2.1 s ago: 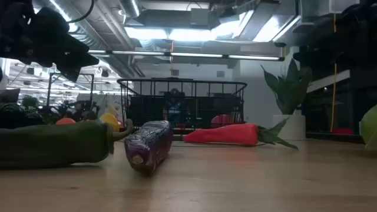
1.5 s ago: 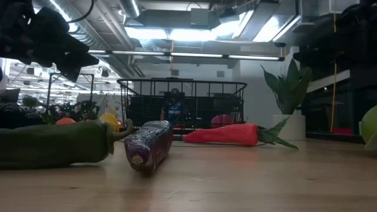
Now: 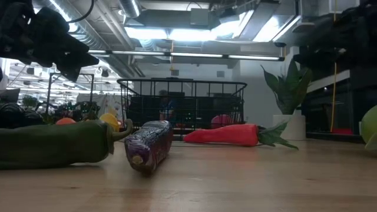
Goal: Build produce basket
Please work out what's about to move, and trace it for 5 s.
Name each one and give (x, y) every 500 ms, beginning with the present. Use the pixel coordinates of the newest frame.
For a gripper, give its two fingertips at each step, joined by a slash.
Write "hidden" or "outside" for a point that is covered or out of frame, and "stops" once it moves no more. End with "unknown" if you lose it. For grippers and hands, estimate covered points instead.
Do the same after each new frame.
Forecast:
robot's left gripper: (97, 61)/(88, 50) (97, 61)/(88, 50) (97, 61)/(88, 50) (101, 58)/(94, 53) stops
robot's right gripper: (307, 48)/(291, 63) (307, 41)/(292, 63) (307, 45)/(292, 66) (307, 45)/(292, 67) (307, 44)/(292, 66) (331, 13)/(305, 44) (300, 6)/(282, 34) (279, 46)/(268, 70) (267, 95)/(263, 107) (261, 138)/(263, 143) (258, 145)/(264, 151)

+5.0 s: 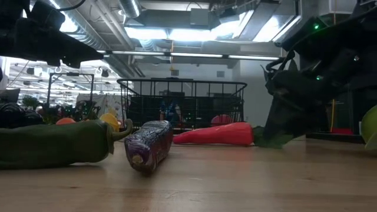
red toy carrot with green leaves: (230, 134) (219, 125) (197, 72) (179, 30) (153, 100) (147, 127) stops
large round green fruit: (375, 126) (375, 126) (375, 126) (375, 126) (375, 126) (375, 126) (375, 126) (375, 126) (375, 126) (346, 126) (318, 127)
robot's right gripper: (258, 145)/(264, 151) (251, 129)/(251, 130) (222, 45)/(222, 45) (199, 5)/(199, 5) (182, 25)/(183, 28) (203, 54)/(208, 54) (284, 86)/(283, 87) outside outside outside (373, 145)/(368, 136)

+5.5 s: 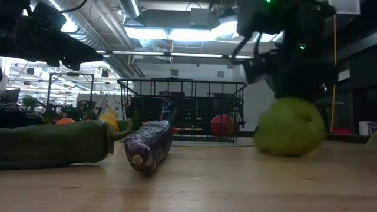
large round green fruit: (290, 127) (286, 127) (283, 126) (285, 126) (287, 126) (277, 125) (284, 126) stops
robot's right gripper: (279, 144)/(278, 142) (318, 141)/(316, 137) (328, 119)/(328, 113) (276, 127)/(276, 126) (293, 75)/(296, 71) (323, 109)/(328, 105) (301, 138)/(307, 136) (304, 143)/(308, 143) (313, 145)/(315, 146) (295, 140)/(299, 141) (301, 150)/(304, 150)

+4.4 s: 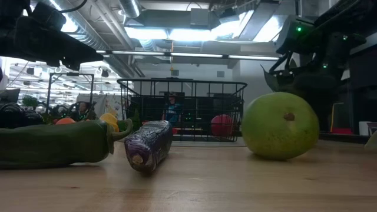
yellow pear: hidden hidden hidden hidden (259, 70) (217, 90) (176, 111) (190, 120) (201, 121) stops
robot's left gripper: (102, 57)/(96, 52) (102, 57)/(96, 52) (102, 57)/(96, 52) (102, 57)/(96, 52) (102, 57)/(96, 52) (102, 57)/(96, 52) (102, 57)/(96, 52) (99, 51)/(92, 34) (79, 53)/(71, 29) (88, 72)/(75, 59) (92, 92)/(80, 91)
robot's right gripper: (296, 141)/(298, 141) (299, 147)/(303, 147) (301, 151)/(303, 151) (286, 130)/(286, 130) (280, 70)/(280, 70) (226, 35)/(227, 36) (225, 38)/(227, 42) (304, 67)/(302, 69) (312, 63)/(312, 64) (306, 62)/(307, 62) (304, 62)/(306, 62)

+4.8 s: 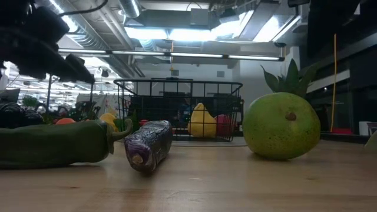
cluster of oranges with leaves: (68, 127) (68, 127) (68, 127) (70, 126) (72, 124) (86, 112) (123, 73) (156, 50) (171, 102) (176, 129) (176, 129)
robot's left gripper: (94, 81)/(81, 79) (92, 101)/(81, 101) (93, 111)/(84, 111) (99, 108)/(92, 107) (96, 116)/(91, 116) (100, 108)/(100, 108) (124, 47)/(124, 47) (157, 26)/(158, 25) (165, 46)/(168, 45) (101, 45)/(97, 35) (0, 82)/outside
robot's right gripper: (305, 62)/(306, 62) (302, 61)/(304, 61) (302, 61)/(304, 61) (302, 61)/(303, 61) (302, 61)/(303, 61) (300, 60)/(302, 61) (300, 60)/(302, 61) (301, 61)/(302, 61) (300, 60)/(302, 60) (301, 61)/(301, 60) (297, 59)/(298, 59)

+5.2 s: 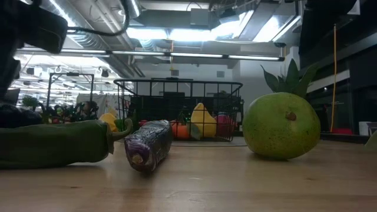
bunch of dark grapes: (15, 122) (15, 122) (14, 122) (10, 122) (19, 104) (77, 35) (141, 8) (157, 45) (160, 93) (162, 121) (162, 121)
robot's left gripper: outside (20, 125)/(19, 119) (12, 127)/(11, 118) outside outside (56, 80)/(56, 77) outside (169, 38)/(174, 36) (160, 43)/(165, 42) (116, 67)/(117, 57) (82, 40)/(70, 6)

